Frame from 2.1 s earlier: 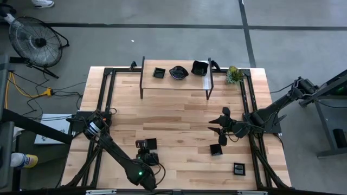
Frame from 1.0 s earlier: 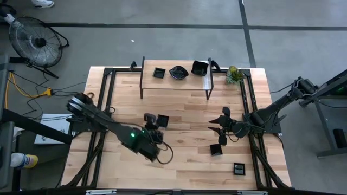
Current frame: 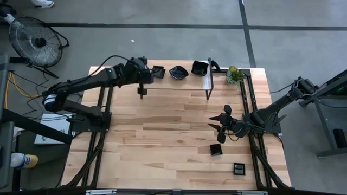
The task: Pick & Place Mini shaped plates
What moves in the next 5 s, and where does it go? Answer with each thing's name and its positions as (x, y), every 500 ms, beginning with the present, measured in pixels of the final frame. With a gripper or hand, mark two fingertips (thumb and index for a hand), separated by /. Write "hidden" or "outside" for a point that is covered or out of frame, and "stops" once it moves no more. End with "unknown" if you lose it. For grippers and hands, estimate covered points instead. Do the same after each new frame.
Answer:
robot's left gripper: (154, 75)/(154, 75) (157, 75)/(157, 75) (156, 74)/(156, 74) (156, 75)/(156, 75) (156, 75)/(156, 75) (156, 73)/(156, 76) (155, 75)/(155, 78) (159, 105)/(158, 108) (154, 120)/(153, 123) (148, 119)/(148, 122) (147, 119)/(147, 122)
robot's right gripper: (207, 124)/(209, 119) (208, 123)/(209, 118) (208, 123)/(209, 118) (208, 123)/(209, 118) (208, 124)/(209, 119) (208, 124)/(209, 119) (208, 124)/(209, 119) (208, 124)/(209, 119) (208, 127)/(209, 122) (214, 145)/(215, 141) (219, 153)/(222, 150)

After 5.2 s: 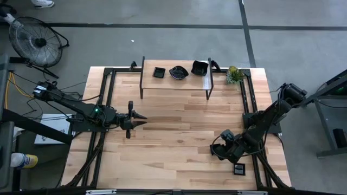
black square mini plate: (216, 150) (216, 150) (216, 150) (216, 150) (213, 146) (202, 133) (191, 116) (186, 111) (179, 114) (177, 112) (176, 114)
robot's left gripper: (147, 119)/(147, 122) (147, 119)/(147, 122) (147, 119)/(147, 123) (147, 119)/(147, 123) (147, 120)/(147, 123) (151, 120)/(150, 123) (155, 118)/(156, 121) (159, 114)/(159, 117) (168, 122)/(167, 123) (166, 119)/(165, 119) (168, 119)/(166, 118)
robot's right gripper: (220, 150)/(224, 148) (220, 149)/(223, 147) (220, 148)/(223, 146) (221, 148)/(222, 147) (218, 144)/(218, 144) (203, 129)/(203, 129) (195, 115)/(195, 114) (189, 109)/(189, 109) (182, 111)/(182, 111) (180, 110)/(180, 110) (179, 111)/(179, 111)

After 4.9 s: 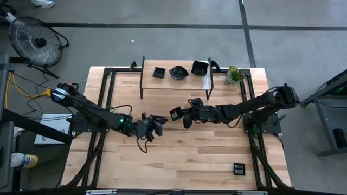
black square mini plate: (176, 114) (175, 115) (175, 115) (175, 115) (175, 115) (174, 116) (174, 116) (172, 110) (165, 92) (162, 79) (160, 73)
robot's left gripper: (167, 119)/(166, 118) (170, 119)/(168, 117) (172, 120)/(170, 118) (172, 119)/(170, 117) (171, 119)/(170, 118) (171, 118)/(171, 118) (171, 118)/(171, 118) (168, 113)/(168, 113) (161, 96)/(161, 96) (155, 78)/(155, 78) (156, 75)/(156, 75)
robot's right gripper: (179, 111)/(179, 111) (178, 113)/(178, 113) (177, 113)/(177, 113) (177, 113)/(177, 113) (177, 114)/(177, 113) (177, 114)/(177, 114) (176, 116)/(178, 113) (183, 109)/(187, 102) (191, 103)/(196, 96) stops

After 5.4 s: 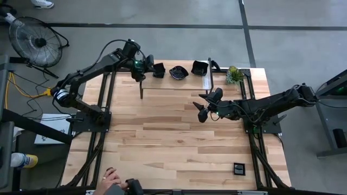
hand on the left: (127, 185)/(120, 181) (127, 184)/(121, 180) (127, 183)/(126, 175) (127, 183)/(125, 170) (125, 183)/(118, 180) (119, 194)/(110, 191) outside outside outside outside outside
robot's left gripper: (155, 71)/(155, 71) (154, 71)/(154, 71) (154, 71)/(154, 71) (154, 70)/(153, 70) (154, 69)/(153, 70) (154, 71)/(153, 72) (149, 83)/(148, 85) (149, 91)/(149, 93) (152, 101)/(152, 103) (147, 104)/(147, 106) (147, 105)/(147, 106)
robot's right gripper: (193, 102)/(198, 95) (193, 102)/(198, 95) (193, 102)/(198, 95) (193, 102)/(198, 95) (193, 103)/(198, 96) (191, 98)/(196, 90) (181, 86)/(185, 78) (164, 82)/(167, 74) (162, 75)/(163, 71) (162, 64)/(162, 64) (160, 57)/(160, 57)

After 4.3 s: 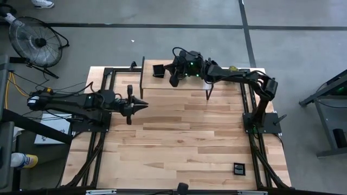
robot's right gripper: (164, 67)/(164, 67) (159, 63)/(159, 63) (162, 56)/(162, 56) (159, 58)/(159, 58) (163, 61)/(163, 61) (162, 64)/(162, 64) (160, 61)/(160, 61) (161, 65)/(161, 65) (160, 63)/(160, 63) (160, 70)/(160, 70) (161, 74)/(161, 74)

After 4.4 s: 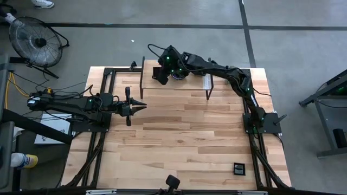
robot's right gripper: (160, 70)/(160, 70) (161, 73)/(161, 73) (161, 70)/(161, 70) (163, 67)/(163, 67) (164, 66)/(164, 66) (163, 66)/(163, 66) (162, 66)/(162, 66) (164, 68)/(164, 68) (165, 64)/(165, 64) stops

